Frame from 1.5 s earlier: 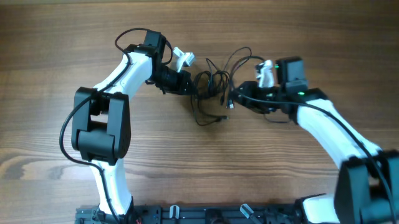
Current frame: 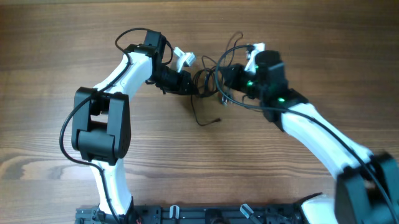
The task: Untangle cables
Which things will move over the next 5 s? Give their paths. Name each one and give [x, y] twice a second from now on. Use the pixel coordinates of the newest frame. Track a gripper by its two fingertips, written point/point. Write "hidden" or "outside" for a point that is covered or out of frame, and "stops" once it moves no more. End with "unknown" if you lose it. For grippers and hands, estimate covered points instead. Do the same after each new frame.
tangled black cables: [218, 83] [222, 88] [225, 93] [228, 98] [231, 100] [234, 101] [234, 102] [234, 102] [233, 97] [229, 97] [217, 96]
robot's left gripper: [197, 91]/[198, 91] [197, 91]/[198, 91] [197, 91]/[198, 91] [206, 99]/[206, 99] [216, 106]/[217, 106] [217, 98]/[217, 98] [218, 98]/[218, 98] [218, 98]/[218, 98] [212, 97]/[212, 97] [205, 95]/[205, 95] [197, 90]/[197, 90]
robot's right gripper: [222, 68]/[222, 68] [265, 65]/[265, 65] [271, 81]/[282, 85] [230, 79]/[241, 80] [230, 83]/[240, 83] [227, 79]/[238, 73] [223, 76]/[235, 70] [223, 75]/[225, 74] [231, 60]/[231, 60] [252, 76]/[253, 76] [259, 85]/[259, 85]

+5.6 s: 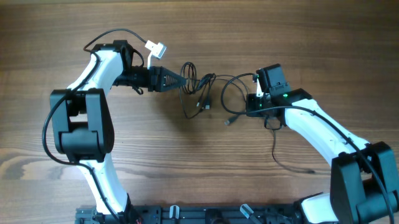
tangled black cables: [208, 93] [208, 93] [212, 95] [214, 94] [216, 98] [215, 104] [201, 113] [211, 113] [214, 111] [216, 113] [215, 115]
robot's left gripper: [185, 80]/[185, 80] [185, 80]/[185, 80] [192, 84]/[192, 84] [195, 86]/[195, 86] [181, 87]/[193, 85] [189, 84]/[193, 86] [172, 85]/[183, 82] [158, 86]/[176, 79] [200, 86]/[220, 86] [209, 99]/[227, 101] [199, 102]/[218, 104]
robot's right gripper: [248, 106]/[256, 106] [227, 83]/[242, 86] [213, 73]/[221, 83] [216, 79]/[216, 79] [213, 84]/[213, 84] [216, 94]/[217, 94] [191, 110]/[195, 110] [214, 89]/[236, 90] [266, 81]/[285, 95] [270, 81]/[290, 100] [271, 80]/[289, 101]

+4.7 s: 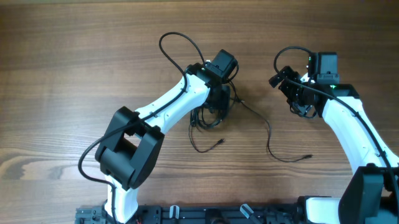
tangled black cables: [216, 114] [214, 116] [216, 119] [215, 118] [254, 84] [219, 99] [216, 99] stops
robot's left gripper: [208, 102]/[223, 104] [200, 102]/[220, 104] [212, 111]/[229, 114] [218, 111]/[222, 112] [247, 71]/[247, 71] [205, 88]/[207, 88] [166, 97]/[180, 94] [145, 83]/[164, 76] [129, 80]/[144, 69] [140, 84]/[155, 68] [140, 84]/[155, 68]
robot's right gripper: [271, 80]/[289, 101] [271, 80]/[289, 101] [271, 79]/[289, 101] [271, 80]/[289, 101] [271, 80]/[289, 101] [271, 82]/[289, 104] [271, 81]/[289, 103] [256, 77]/[271, 91] [202, 87]/[217, 87] [169, 86]/[187, 77] [182, 91]/[186, 89]

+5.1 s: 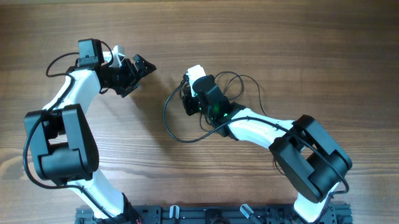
tangled black cables: [215, 99] [215, 99] [211, 107] [206, 115] [202, 123] stops
robot's right gripper: [184, 90]/[185, 89] [179, 81]/[192, 75] [181, 97]/[194, 90] [169, 127]/[178, 124] [159, 126]/[177, 117] [168, 112]/[177, 110] [161, 131]/[174, 123] [156, 128]/[168, 118] [153, 137]/[163, 131] [154, 142]/[165, 138] [148, 140]/[159, 136]

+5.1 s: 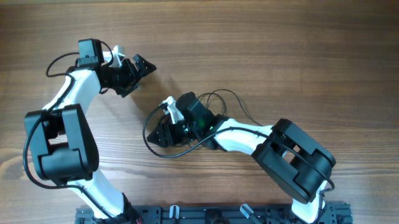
tangled black cables: [201, 123] [198, 124] [198, 123] [185, 116] [190, 105] [203, 109] [209, 120] [212, 128] [211, 133] stops
robot's left gripper: [140, 84]/[155, 68] [140, 84]/[155, 68] [140, 84]/[155, 68] [140, 84]/[156, 68] [154, 74]/[164, 65] stops
robot's right gripper: [148, 140]/[159, 135] [150, 144]/[159, 141] [154, 135]/[154, 135] [165, 99]/[165, 99] [185, 73]/[185, 73] [203, 48]/[203, 48] [200, 54]/[200, 54] [205, 89]/[205, 89] [190, 119]/[190, 119] [171, 120]/[191, 117] [194, 106]/[217, 105]

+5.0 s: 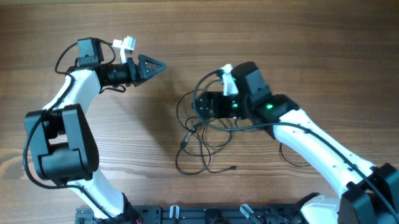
tangled black cables: [210, 132] [210, 132] [211, 131] [211, 131] [212, 133] [209, 132] [182, 108] [157, 102] [154, 108] [159, 110] [166, 107]
robot's left gripper: [156, 72]/[164, 66] [164, 80]/[174, 73] [187, 114]/[206, 111] [189, 126]/[209, 126] [194, 132]/[212, 133] [189, 129]/[189, 129] [155, 76]/[155, 76] [134, 62]/[134, 62] [162, 57]/[162, 57] [164, 76]/[165, 76] [147, 76]/[168, 65]
robot's right gripper: [194, 106]/[217, 105] [216, 109]/[242, 114] [222, 101]/[247, 109] [231, 96]/[255, 106] [231, 95]/[254, 106] [231, 95]/[255, 105] [228, 92]/[249, 105] stops

